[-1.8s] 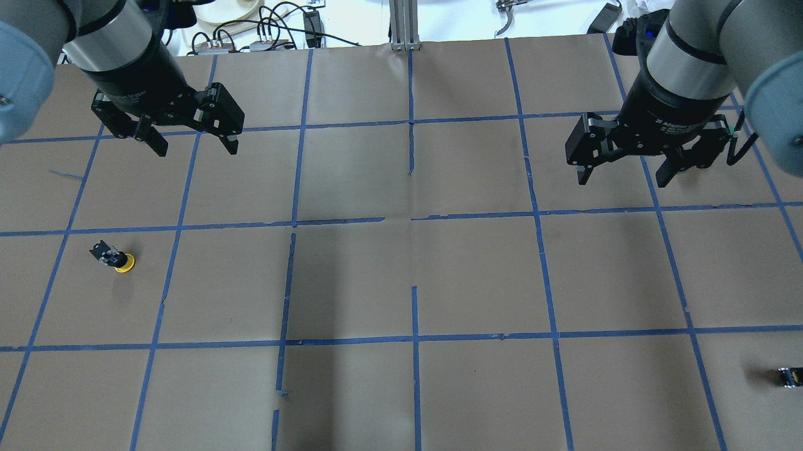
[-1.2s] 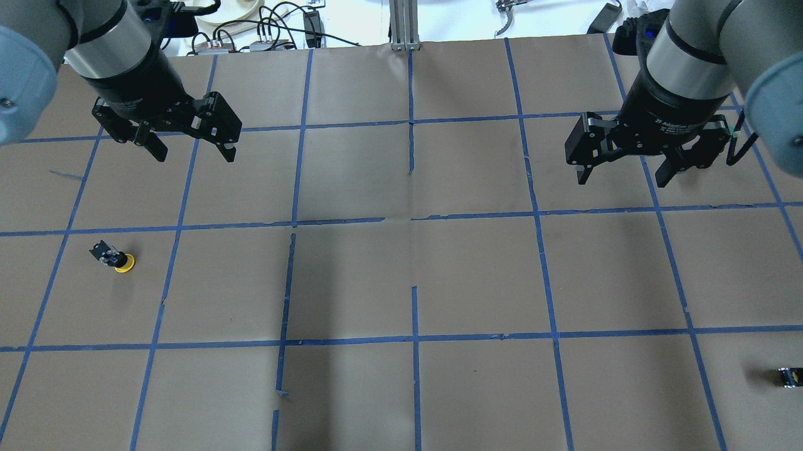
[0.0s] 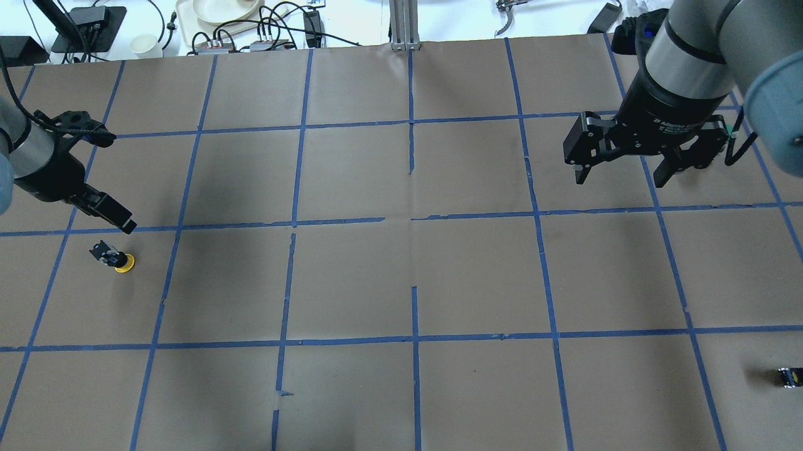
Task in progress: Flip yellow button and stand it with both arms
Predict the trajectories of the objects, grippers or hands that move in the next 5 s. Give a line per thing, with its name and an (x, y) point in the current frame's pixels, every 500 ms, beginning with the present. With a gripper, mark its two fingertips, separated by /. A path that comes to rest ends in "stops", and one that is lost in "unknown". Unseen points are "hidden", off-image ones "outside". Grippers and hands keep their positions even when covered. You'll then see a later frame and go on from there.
yellow push button: (113, 258) (113, 258) (113, 258) (113, 258) (113, 258) (114, 257) (132, 249) (194, 229) (259, 199) (320, 164) (358, 125)
robot's left gripper: (94, 212)/(131, 229) (86, 231)/(119, 250) (85, 236)/(117, 257) (90, 237)/(119, 260) (94, 242)/(120, 264) (104, 248)/(116, 259) (121, 238)/(133, 247) (178, 221)/(191, 228) (245, 200)/(258, 203) (305, 163)/(314, 157) (352, 131)/(357, 115)
robot's right gripper: (582, 179)/(654, 182) (583, 179)/(655, 182) (582, 179)/(654, 182) (583, 179)/(655, 182) (582, 178)/(654, 181) (580, 177)/(652, 181) (579, 177)/(650, 181) (578, 173)/(645, 184) (543, 140)/(595, 178) (501, 99)/(532, 157) (461, 87)/(480, 149)

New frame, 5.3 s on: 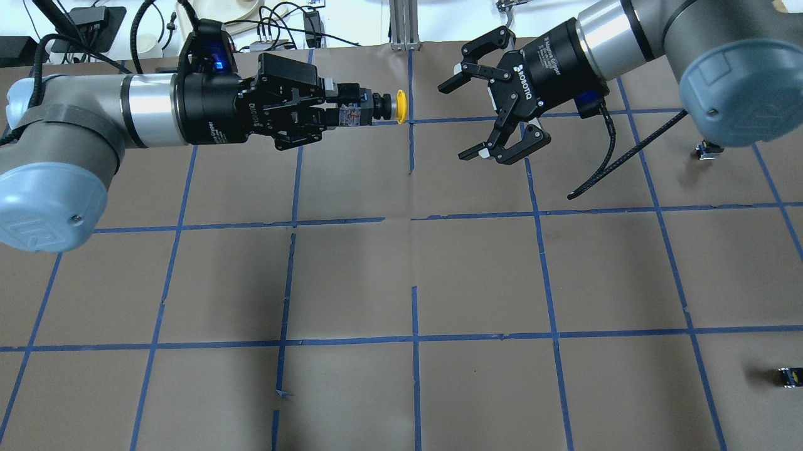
yellow push button: (373, 106) (373, 96) (373, 94) (373, 93) (373, 92) (375, 90) (379, 85) (414, 75) (468, 94) (521, 142) (596, 175)
robot's left gripper: (360, 115)/(362, 95) (362, 105)/(362, 82) (364, 103)/(363, 80) (364, 102)/(363, 79) (364, 102)/(363, 79) (364, 101)/(363, 78) (358, 114)/(356, 66) (344, 133)/(349, 87) (299, 175)/(322, 145) (237, 195)/(280, 181) (226, 182)/(281, 188)
robot's right gripper: (442, 93)/(461, 155) (425, 74)/(441, 139) (401, 67)/(414, 134) (392, 58)/(404, 125) (387, 69)/(395, 119) (386, 79)/(390, 108) (387, 74)/(391, 102) (420, 59)/(423, 87) (471, 76)/(478, 102) (517, 119)/(529, 140) (582, 158)/(600, 169)

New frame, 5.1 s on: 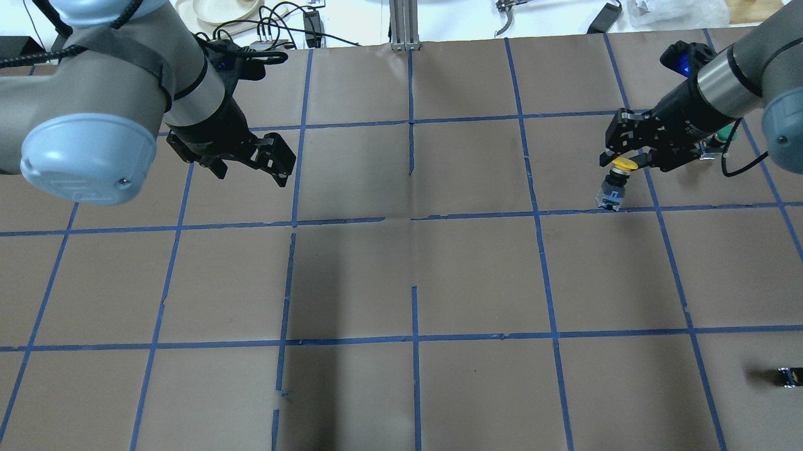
yellow push button: (616, 183) (661, 194) (706, 205) (744, 215) (755, 222) (752, 227) (746, 234) (750, 237) (744, 241) (740, 247) (737, 251)
robot's left gripper: (226, 174)/(282, 181) (196, 145)/(255, 151) (177, 139)/(239, 137) (178, 140)/(240, 137) (180, 143)/(242, 139) (180, 142)/(242, 138) (181, 143)/(242, 139) (182, 144)/(243, 139) stops
robot's right gripper: (600, 164)/(618, 171) (650, 180)/(667, 178) (693, 199)/(705, 189) (727, 211)/(735, 198) (739, 227)/(745, 212) (734, 232)/(739, 216) (730, 237)/(734, 221) (737, 238)/(742, 223) (732, 241)/(737, 227) (735, 244)/(741, 226) (743, 245)/(756, 215)

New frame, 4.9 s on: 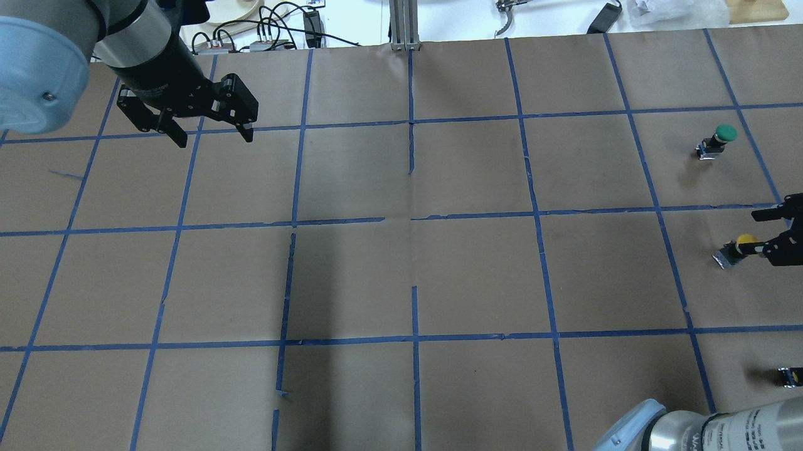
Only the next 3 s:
robot's right gripper: (738, 245)/(747, 221) (757, 233)/(774, 204) (742, 197)/(781, 182) (664, 175)/(723, 178) (618, 173)/(686, 185) (592, 164)/(663, 173) (579, 157)/(651, 162)

